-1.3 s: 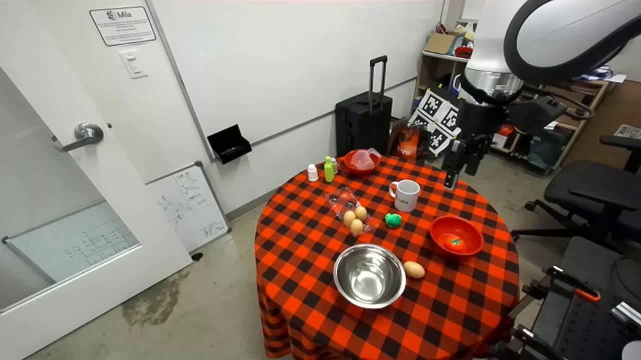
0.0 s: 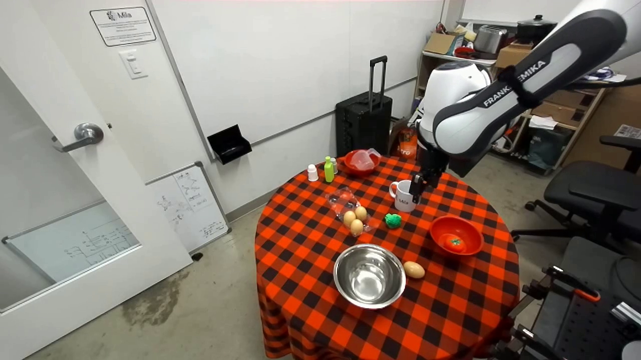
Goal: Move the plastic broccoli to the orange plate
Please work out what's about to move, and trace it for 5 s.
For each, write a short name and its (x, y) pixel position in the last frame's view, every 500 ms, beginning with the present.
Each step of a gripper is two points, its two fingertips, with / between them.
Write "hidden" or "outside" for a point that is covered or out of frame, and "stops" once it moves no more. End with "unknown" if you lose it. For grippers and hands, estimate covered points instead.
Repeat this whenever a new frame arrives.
green plastic broccoli piece: (394, 219) (394, 219) (394, 219) (394, 219) (394, 219) (394, 219) (394, 219) (395, 219) (394, 217) (393, 209) (402, 203)
gripper: (433, 186)/(417, 202) (419, 188)/(407, 203) (406, 194)/(395, 208) (399, 203)/(388, 216) (397, 210)/(385, 223) (399, 212)/(386, 224) (401, 214)/(387, 227) (399, 220)/(391, 227) (398, 220)/(391, 226) (394, 216)/(391, 218) (401, 212)/(401, 212)

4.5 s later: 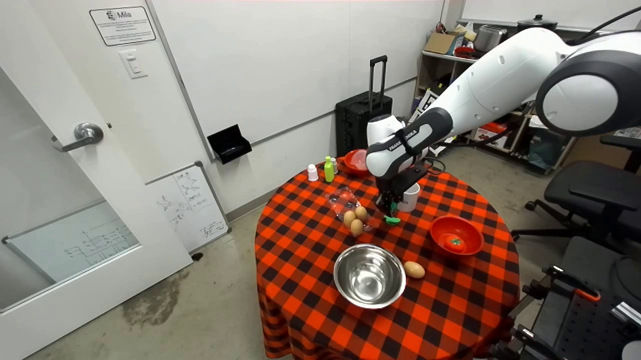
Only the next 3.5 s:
green plastic broccoli piece: (393, 208) (403, 204) (427, 211) (440, 217) (454, 223) (446, 231) (453, 233) (453, 233)
gripper: (394, 215)/(391, 217) (403, 212)/(402, 213) (427, 221)/(426, 222) (449, 233)/(448, 234) (455, 233)/(453, 234) (462, 230)/(445, 232) (465, 228)/(440, 231) (455, 223)/(431, 227)

